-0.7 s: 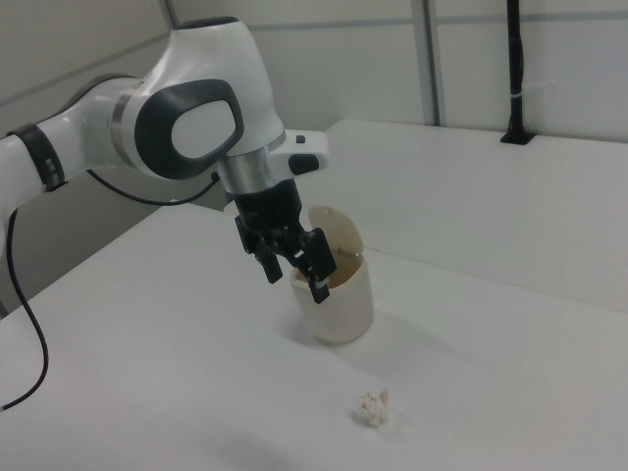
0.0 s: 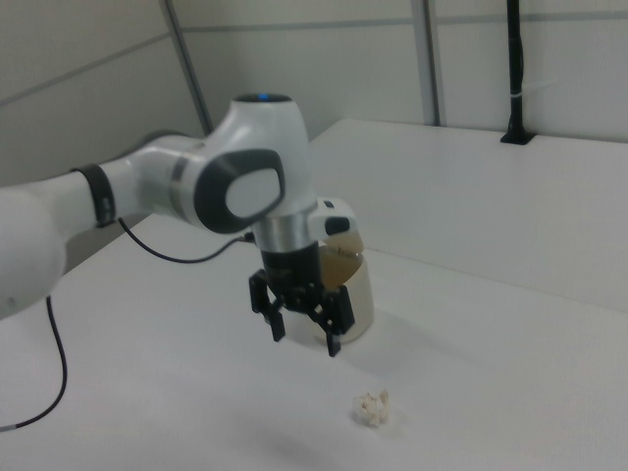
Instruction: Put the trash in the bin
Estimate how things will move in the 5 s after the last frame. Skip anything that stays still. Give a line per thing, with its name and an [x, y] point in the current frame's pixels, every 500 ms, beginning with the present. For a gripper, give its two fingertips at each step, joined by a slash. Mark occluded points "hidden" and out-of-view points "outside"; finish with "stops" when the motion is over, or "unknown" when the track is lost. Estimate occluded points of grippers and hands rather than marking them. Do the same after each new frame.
crumpled white paper ball: [372, 408] [372, 408] [373, 407] [376, 405] [348, 323] [326, 258] hidden hidden hidden hidden hidden
gripper: [333, 352]/[283, 339] [380, 405]/[332, 391] [397, 414]/[350, 400] [393, 417]/[365, 409] [372, 316]/[348, 312] [343, 260]/[319, 260] [343, 264]/[300, 261] [316, 283]/[270, 275] [310, 291]/[263, 280] [309, 291]/[263, 280] [308, 295]/[261, 284]

